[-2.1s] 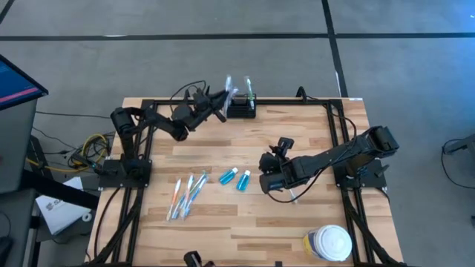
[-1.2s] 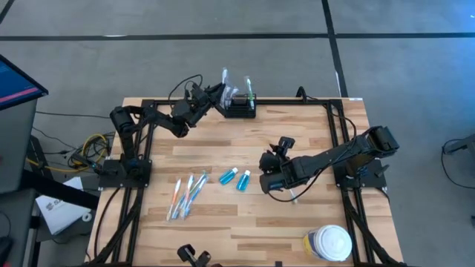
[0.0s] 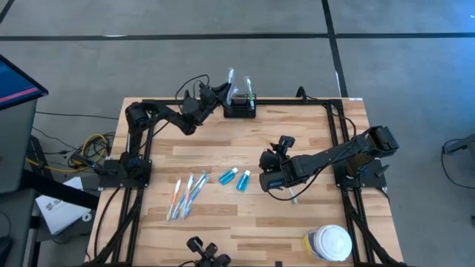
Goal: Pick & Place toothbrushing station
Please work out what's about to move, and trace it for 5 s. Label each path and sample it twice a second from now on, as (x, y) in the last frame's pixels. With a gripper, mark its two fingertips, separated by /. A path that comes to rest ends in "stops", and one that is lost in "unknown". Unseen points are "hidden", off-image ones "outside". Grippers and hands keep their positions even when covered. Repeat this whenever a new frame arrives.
wrapped blue toothbrush: (229, 87) (229, 88) (230, 89) (231, 91) (229, 96) stops
robot's left gripper: (229, 83)/(230, 84) (230, 84)/(231, 85) (231, 86)/(232, 86) (232, 87)/(234, 89) (228, 90)/(231, 92) (224, 90)/(226, 93) (221, 108)/(224, 110) (224, 129)/(225, 131) (217, 156)/(219, 159) (213, 185)/(214, 186) (194, 196)/(194, 196)

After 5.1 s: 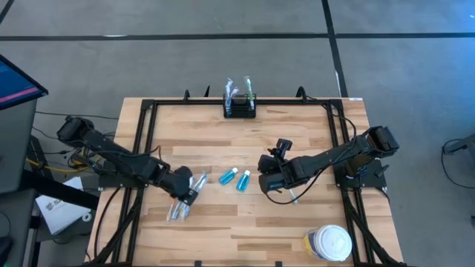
wrapped orange and white toothbrush: (187, 195) (187, 195) (187, 195) (187, 196) (192, 197) (203, 194) (212, 185) (217, 180) (219, 178) (222, 175) (227, 179)
robot's left gripper: (189, 198)/(189, 198) (182, 203)/(183, 203) (181, 202)/(184, 204) (181, 207)/(185, 209) (185, 210)/(185, 210) (201, 205)/(201, 205) (213, 194)/(213, 194) (216, 192)/(216, 192) (218, 188)/(218, 188) (221, 184)/(221, 184) (226, 187)/(226, 187)
robot's right gripper: (266, 154)/(268, 149) (266, 155)/(268, 150) (266, 155)/(268, 150) (266, 155)/(268, 150) (265, 156)/(267, 151) (249, 172)/(249, 166) (240, 183)/(239, 177) (235, 185)/(234, 179) (231, 188)/(230, 182) stops

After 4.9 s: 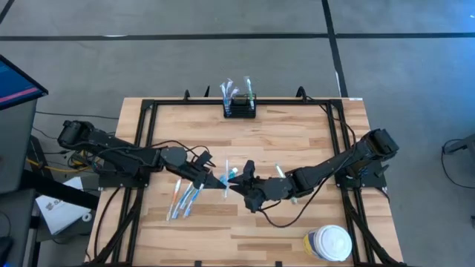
wrapped orange and white toothbrush: (226, 179) (227, 178) (227, 178) (229, 177) (230, 177) (236, 158) (243, 135) (249, 115) (252, 101) (253, 95) (253, 93)
robot's left gripper: (226, 187)/(226, 187) (226, 186)/(226, 186) (226, 186)/(226, 186) (225, 185)/(225, 185) (222, 173)/(222, 174) (223, 174)/(223, 175) (225, 166)/(225, 169) stops
robot's right gripper: (230, 186)/(228, 181) (227, 185)/(226, 179) (226, 185)/(226, 185) (226, 184)/(226, 184) (230, 179)/(230, 179) (237, 159)/(237, 159) (245, 133)/(245, 133) (249, 112)/(249, 112) (252, 98)/(252, 98) (255, 88)/(255, 88) (254, 87)/(254, 87)

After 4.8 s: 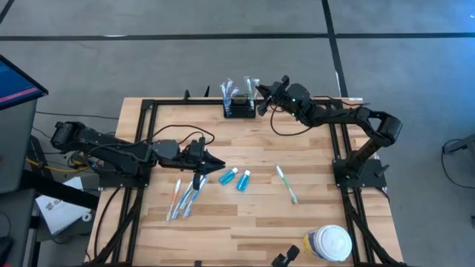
robot's right gripper: (256, 86)/(256, 86) (251, 89)/(251, 89) (251, 92)/(251, 91) (252, 92)/(252, 92) (251, 92)/(252, 91) (249, 94)/(252, 91) (250, 93)/(255, 89) (249, 94)/(254, 88) (250, 92)/(256, 86) (247, 87)/(253, 81) (244, 79)/(250, 74)

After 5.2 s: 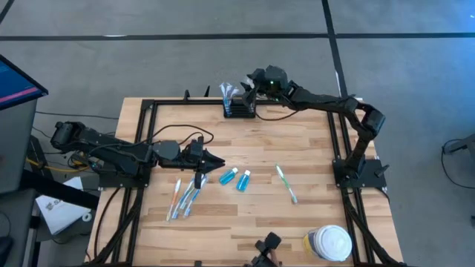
robot's right gripper: (241, 83)/(247, 76) (250, 105)/(255, 97) (274, 142)/(277, 135) (279, 172)/(283, 165) (286, 188)/(290, 182) (290, 194)/(295, 188) (291, 196)/(296, 190) (294, 205)/(299, 199) (295, 207)/(299, 202) (294, 204)/(298, 200) (295, 203)/(296, 201)

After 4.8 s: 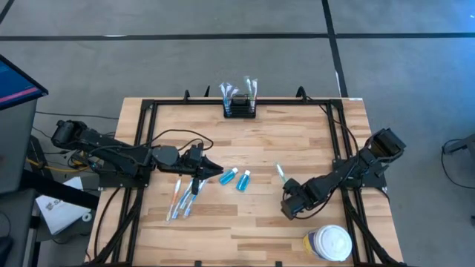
wrapped green toothbrush: (286, 183) (285, 183) (283, 180) (268, 177) (258, 176) (253, 177) (251, 178) (251, 178) (249, 178) (241, 166) (232, 147)
robot's left gripper: (223, 169)/(223, 171) (223, 169)/(223, 171) (223, 170)/(223, 172) (228, 185)/(227, 188) (249, 189)/(249, 191) (256, 185)/(255, 190) (258, 185)/(256, 190) (256, 184)/(256, 187) (256, 185)/(256, 185) (250, 174)/(250, 174) (237, 148)/(237, 149)
robot's right gripper: (294, 203)/(297, 199) (298, 201)/(298, 201) (298, 198)/(298, 198) (282, 196)/(282, 196) (274, 198)/(274, 198) (267, 200)/(267, 200) (261, 201)/(261, 201) (260, 201)/(260, 201) (260, 201)/(260, 201) (262, 202)/(263, 198) (263, 203)/(265, 197)

